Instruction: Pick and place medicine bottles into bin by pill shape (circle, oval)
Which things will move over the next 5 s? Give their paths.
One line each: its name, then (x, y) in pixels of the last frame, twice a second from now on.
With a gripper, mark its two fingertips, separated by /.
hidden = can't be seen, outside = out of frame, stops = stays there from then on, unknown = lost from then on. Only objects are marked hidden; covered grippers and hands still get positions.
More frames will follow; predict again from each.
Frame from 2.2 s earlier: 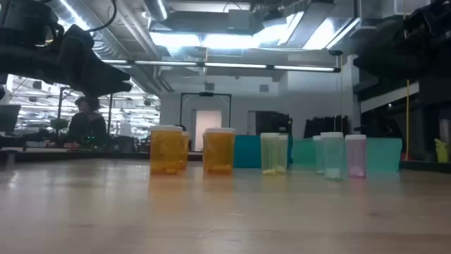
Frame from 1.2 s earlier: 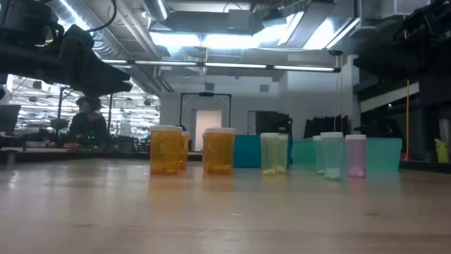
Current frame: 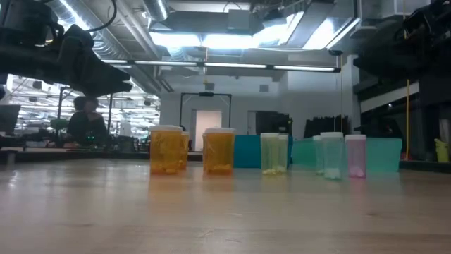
robot's left gripper: (131, 89)/(130, 80) (131, 89)/(131, 77) (131, 83)/(134, 71) (131, 84)/(134, 72) (131, 83)/(134, 73) (131, 83)/(134, 73) (131, 83)/(134, 72) (131, 83)/(134, 73) (131, 83)/(134, 74) (131, 86)/(133, 77) (130, 88)/(133, 79)
robot's right gripper: (367, 57)/(358, 66) (367, 57)/(358, 66) (367, 57)/(358, 66) (367, 57)/(358, 66) (367, 57)/(358, 66) (367, 57)/(358, 66) (367, 57)/(358, 66) (367, 57)/(358, 66) (367, 57)/(358, 66) (368, 55)/(358, 63) (364, 41)/(357, 48)

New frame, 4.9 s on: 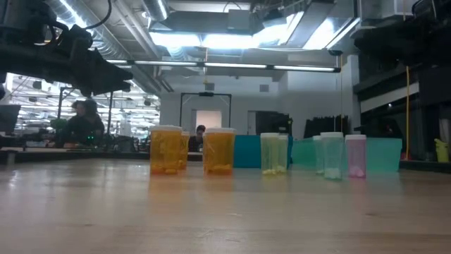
robot's left gripper: (130, 88)/(133, 79) (130, 88)/(133, 80) (132, 80)/(133, 71) (150, 62)/(150, 53) (162, 85)/(159, 82) (149, 96)/(141, 97) (138, 112)/(124, 114) stops
robot's right gripper: (366, 38)/(358, 46) (363, 41)/(357, 49) (358, 47)/(356, 54) (356, 30)/(356, 39) (360, 84)/(359, 88) (363, 102)/(362, 104) (372, 113)/(369, 115) (375, 116)/(372, 119) (387, 115)/(380, 119) (388, 148)/(376, 148) (363, 149)/(353, 148)

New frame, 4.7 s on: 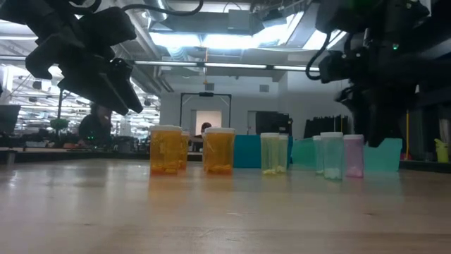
pink pill bottle: (354, 156) (350, 156) (348, 156) (348, 156) (348, 156) (354, 137) (353, 113) (333, 90) (328, 133) hidden hidden
robot's right gripper: (372, 151)/(361, 150) (359, 148)/(350, 147) (353, 147)/(346, 146) (352, 153)/(345, 151) (352, 156)/(344, 153) (353, 155)/(348, 154) (353, 100)/(349, 97) (329, 92)/(331, 91) (323, 145)/(326, 144) (313, 150)/(319, 148) (319, 133)/(326, 132)

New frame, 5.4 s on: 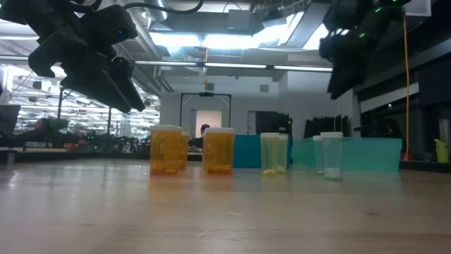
robot's right gripper: (336, 94)/(339, 101) (365, 114)/(358, 126) (357, 148)/(346, 150) (347, 167)/(342, 166) stops

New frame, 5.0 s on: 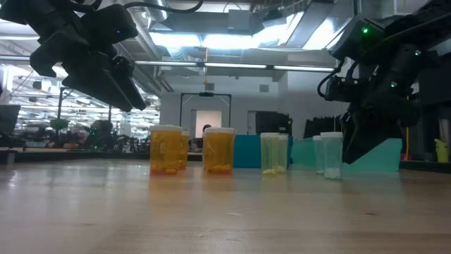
green pill bottle: (322, 155) (322, 155) (322, 155) (322, 155) (322, 155) (319, 152) (308, 133) (307, 98) (315, 88) (324, 114) (327, 131)
robot's left gripper: (143, 109)/(130, 111) (143, 109)/(130, 111) (143, 109)/(130, 111) (143, 109)/(130, 111) (143, 109)/(130, 111) (143, 109)/(130, 111) (143, 109)/(130, 111) (143, 109)/(130, 111) (154, 102)/(155, 103) (155, 106)/(157, 106) (154, 106)/(156, 106)
robot's right gripper: (347, 167)/(342, 166) (347, 167)/(342, 166) (347, 167)/(343, 166) (337, 160)/(331, 159) (322, 148)/(316, 148) (320, 148)/(318, 148) (305, 127)/(307, 127) (303, 83)/(306, 82) (315, 76)/(320, 76) (322, 115)/(328, 116) (324, 129)/(330, 129)

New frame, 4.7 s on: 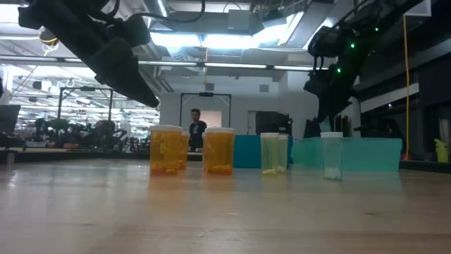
green pill bottle: (326, 128) (327, 133) (327, 135) (324, 135) (322, 144) hidden hidden hidden hidden hidden hidden
robot's right gripper: (324, 125)/(330, 125) (324, 129)/(330, 129) (325, 132)/(331, 132) (322, 131)/(327, 132) (328, 137)/(334, 136) (326, 147)/(332, 147) (326, 149)/(334, 148) (327, 149)/(336, 148) (328, 141)/(337, 139) (309, 91)/(312, 97) (352, 93)/(354, 99)

